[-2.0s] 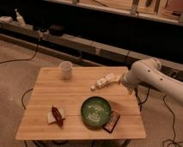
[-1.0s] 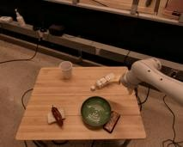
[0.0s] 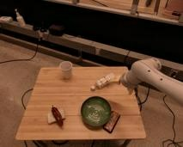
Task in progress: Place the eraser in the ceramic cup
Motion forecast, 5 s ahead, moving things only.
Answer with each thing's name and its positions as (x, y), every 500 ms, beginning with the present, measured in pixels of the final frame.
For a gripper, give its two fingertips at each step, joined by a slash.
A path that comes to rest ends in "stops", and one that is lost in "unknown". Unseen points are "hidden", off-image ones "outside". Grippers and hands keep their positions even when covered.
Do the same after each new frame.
green ceramic bowl: (96, 112) (96, 112) (96, 112) (96, 112) (96, 112) (96, 112) (96, 112) (95, 112) (93, 112) (91, 113) (91, 113)
robot's right gripper: (129, 93)/(111, 84) (127, 101)/(110, 90) (134, 112)/(115, 100) (138, 115)/(118, 104) (136, 119)/(117, 108) (133, 123)/(115, 112) (131, 124)/(113, 112) (128, 123)/(112, 111) (126, 123)/(109, 111) (124, 123)/(110, 114) (120, 118)/(115, 116)

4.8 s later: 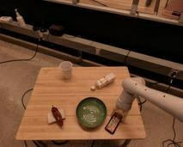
eraser in orange and black sleeve: (114, 123) (116, 119) (120, 113) (120, 107) (115, 96) (110, 87) (106, 80) (100, 75) (93, 72) (93, 72) (89, 67)
robot's right gripper: (121, 121)/(113, 116) (120, 114)/(118, 113) (126, 106)/(125, 105) (127, 104)/(125, 104) (121, 91)/(120, 90) (116, 84)/(115, 83) (113, 79)/(112, 78) (106, 73)/(105, 72) (100, 71)/(100, 70) (100, 72)/(100, 70) (95, 65)/(95, 64)

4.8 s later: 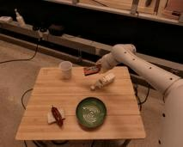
eraser in orange and black sleeve: (92, 70) (83, 63) (80, 61) (77, 59) (73, 57) (69, 58) (67, 58) (65, 61) (65, 62) (65, 63) (65, 63)
robot's right gripper: (99, 69)/(99, 68) (91, 63)/(91, 62) (87, 62)/(87, 61) (84, 59)/(84, 58) (80, 57)/(80, 56) (77, 58)/(76, 57) (75, 58)/(74, 57) (72, 60)/(72, 59) (73, 63)/(71, 59) (74, 68)/(70, 55) (75, 68)/(70, 54)

